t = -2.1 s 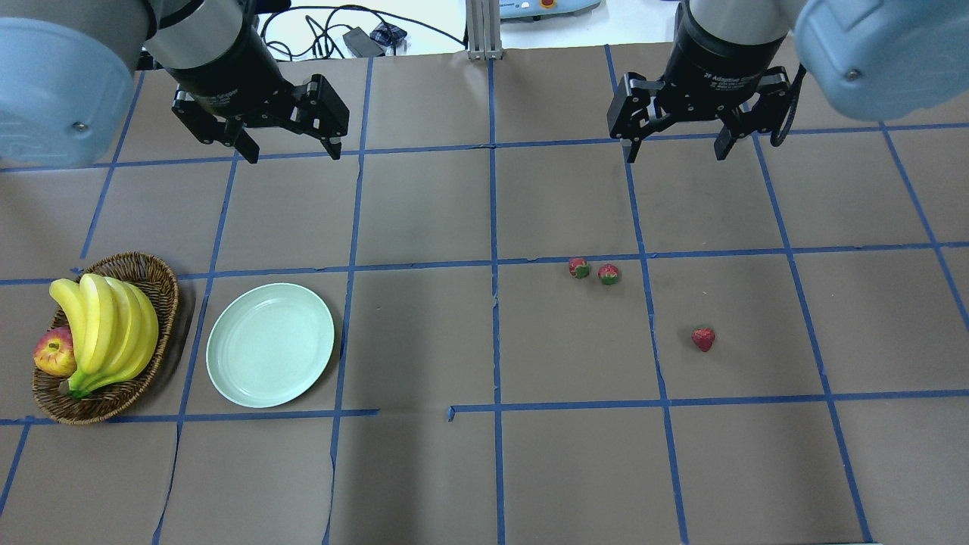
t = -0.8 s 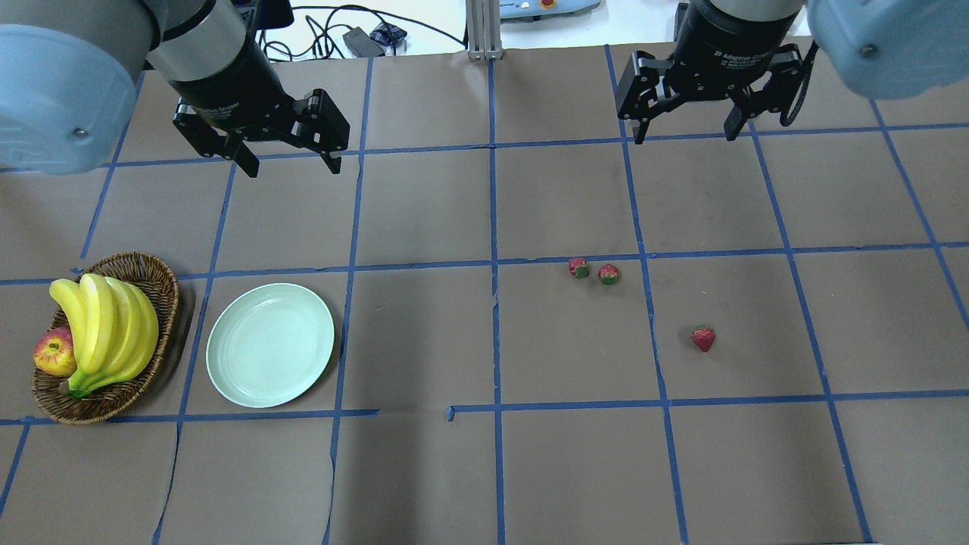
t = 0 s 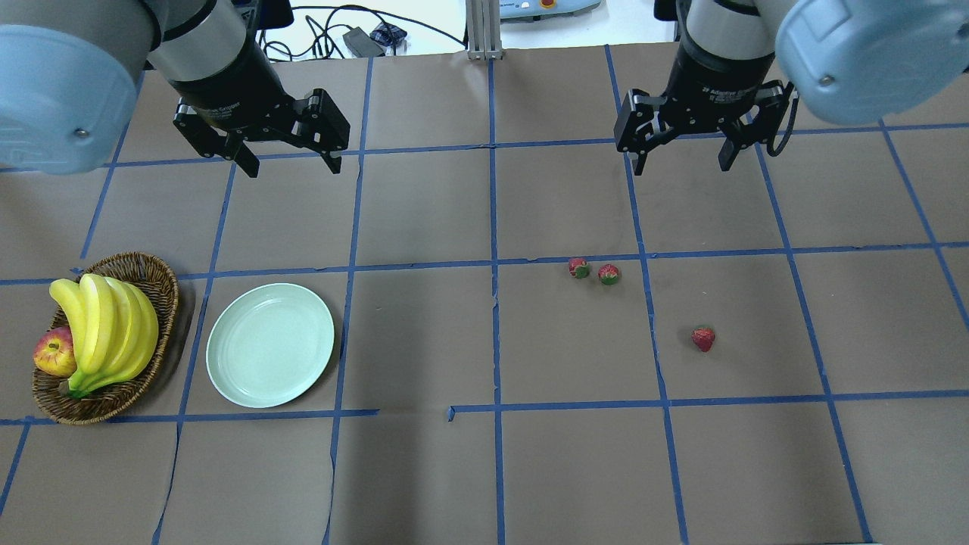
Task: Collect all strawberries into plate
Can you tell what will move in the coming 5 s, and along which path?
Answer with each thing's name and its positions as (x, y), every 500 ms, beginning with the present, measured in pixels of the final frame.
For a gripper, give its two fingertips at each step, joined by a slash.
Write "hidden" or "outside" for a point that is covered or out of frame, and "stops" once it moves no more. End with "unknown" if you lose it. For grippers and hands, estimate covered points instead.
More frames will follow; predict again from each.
red strawberry: (703, 338) (703, 338) (703, 338) (703, 338) (703, 338) (698, 327) (662, 291) (565, 272) (503, 286) (480, 300) (480, 301)
robot's right gripper: (641, 167)/(721, 163) (684, 243)/(755, 238) (681, 306)/(742, 299) (681, 336)/(736, 326) (683, 340)/(731, 331) (695, 339)/(714, 335) (655, 284)/(674, 284) (550, 270)/(570, 274) (490, 286)/(509, 290) (471, 299)/(491, 303) (484, 285)/(535, 295)

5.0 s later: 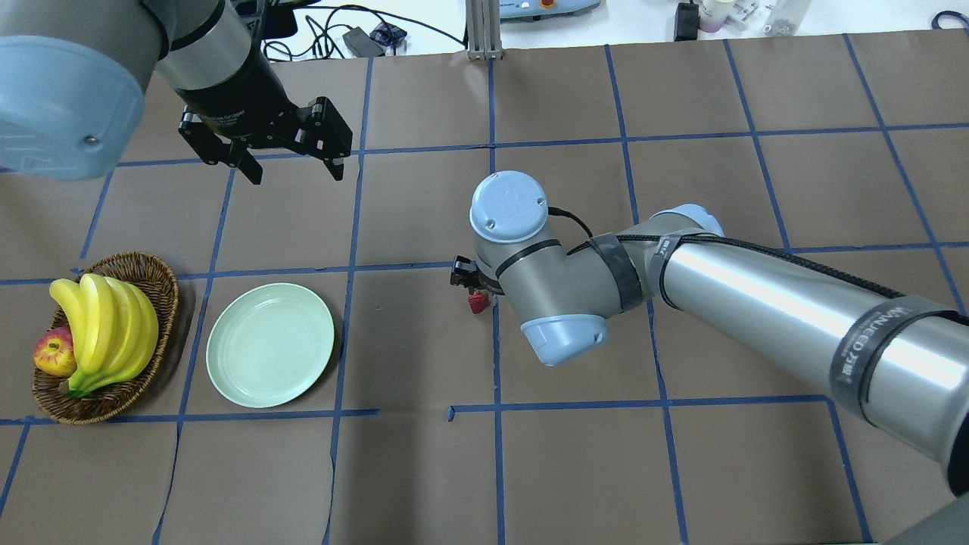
red strawberry with green top: hidden hidden (578, 268) (578, 268) (574, 260) hidden hidden hidden (433, 310) stops
robot's right gripper: (479, 288)/(529, 298) (543, 255)/(597, 267) (548, 257)/(600, 268) (557, 271)/(591, 278) (559, 263)/(576, 267) (478, 274)/(496, 278) (425, 317)/(443, 320) (418, 311)/(444, 315) (489, 279)/(545, 285) (577, 272)/(633, 278) (592, 276)/(639, 281)

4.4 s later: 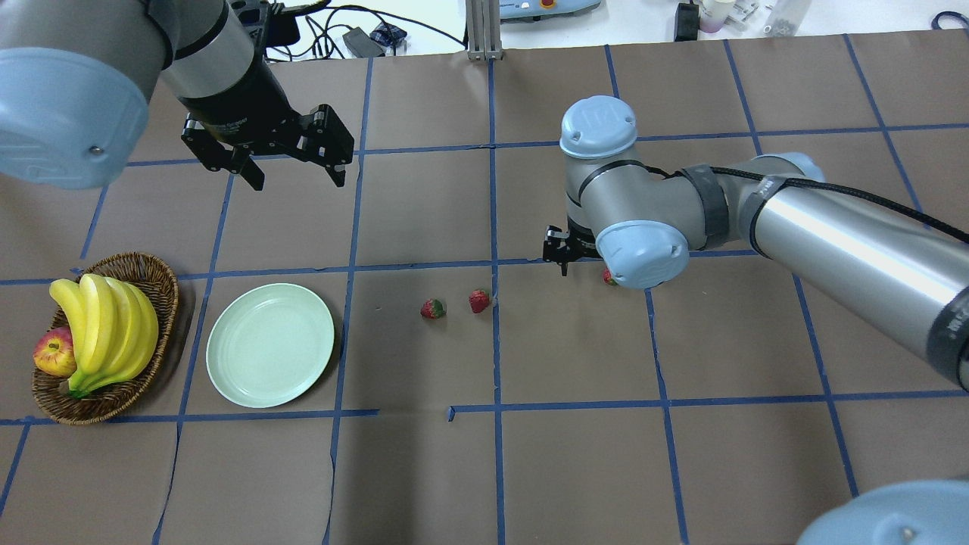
red strawberry with green top: (612, 274) (610, 267) (608, 259) (567, 247) (458, 270) (397, 303) (389, 319) stops
robot's right gripper: (566, 270)/(622, 276) (590, 276)/(643, 281) (603, 277)/(622, 279) (566, 243)/(585, 247) (445, 269)/(465, 274) (379, 307)/(398, 311) (374, 317)/(410, 322) (447, 304)/(508, 305) (578, 283)/(645, 281) (623, 254)/(694, 249) (643, 216)/(724, 209)

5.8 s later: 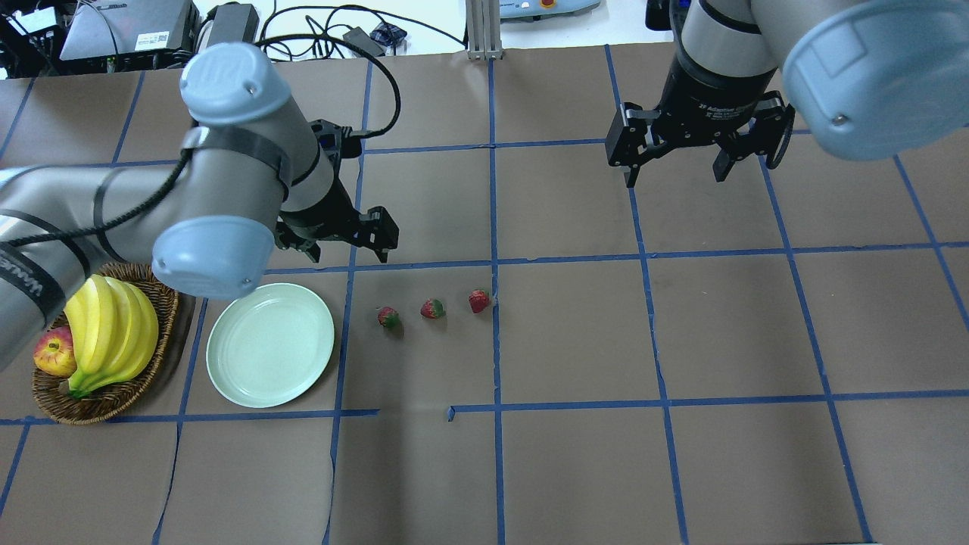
red strawberry with green top: (433, 310) (433, 310) (433, 310) (433, 310) (433, 310) (433, 310) (433, 310) (432, 310) (431, 310) (430, 310) (389, 301)
red strawberry with green top: (389, 319) (389, 319) (388, 318) (379, 312) (341, 321) (313, 340) (285, 364) (272, 373) stops
robot's left gripper: (320, 256)/(382, 255) (339, 293)/(395, 292) (352, 313)/(402, 310) (373, 317)/(391, 316) (333, 304)/(353, 306) (300, 346)/(320, 351) (290, 327)/(339, 336) (356, 289)/(412, 285) (397, 290)/(448, 283) (409, 309)/(444, 306) (382, 293)/(403, 292)

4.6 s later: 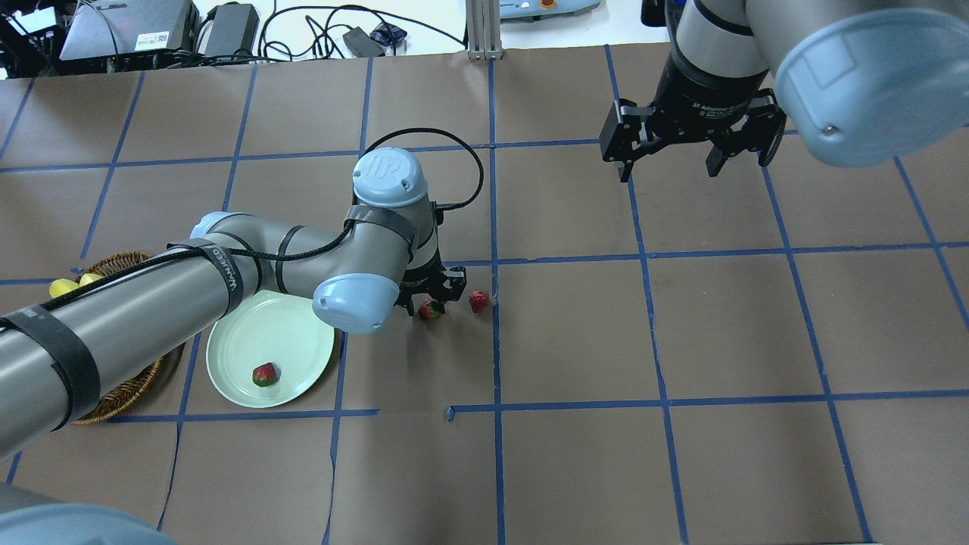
red strawberry: (480, 301) (480, 301) (480, 301) (480, 301) (480, 301) (480, 301) (480, 301) (440, 307) (380, 315) (320, 324) (302, 329)
red strawberry with green top: (430, 310) (385, 300) (337, 297) (279, 337) (266, 338) stops
robot's left gripper: (411, 310)/(441, 307) (373, 291)/(393, 290) (296, 318)/(317, 320) (288, 325)/(331, 327) (384, 288)/(440, 280) (436, 285)/(486, 274) (448, 293)/(490, 283) (455, 293)/(482, 287) (415, 285)/(427, 284) (317, 302)/(330, 303) (290, 310)/(318, 311)

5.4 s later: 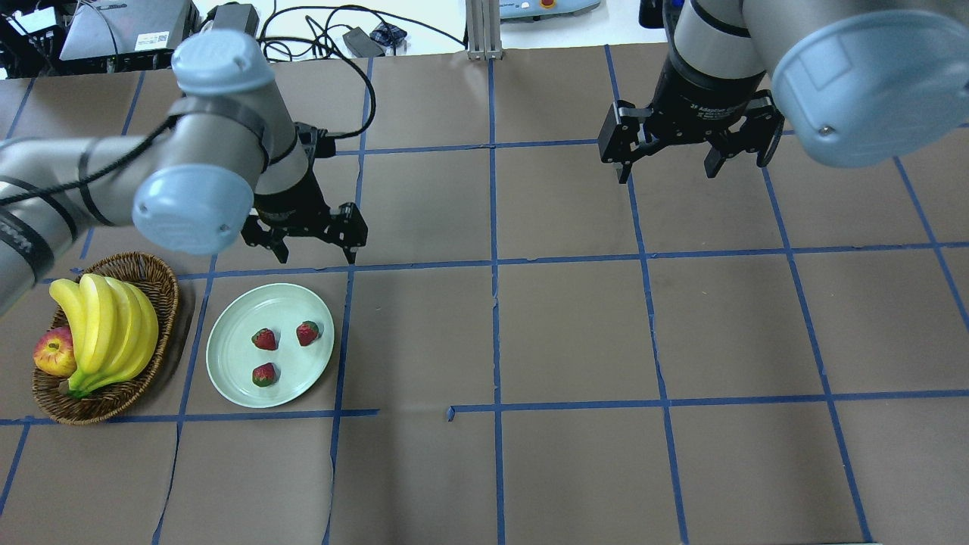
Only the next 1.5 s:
robot's left gripper: (290, 261)/(348, 260) (250, 186)/(324, 185) (237, 177)/(314, 176) (238, 171)/(315, 169)

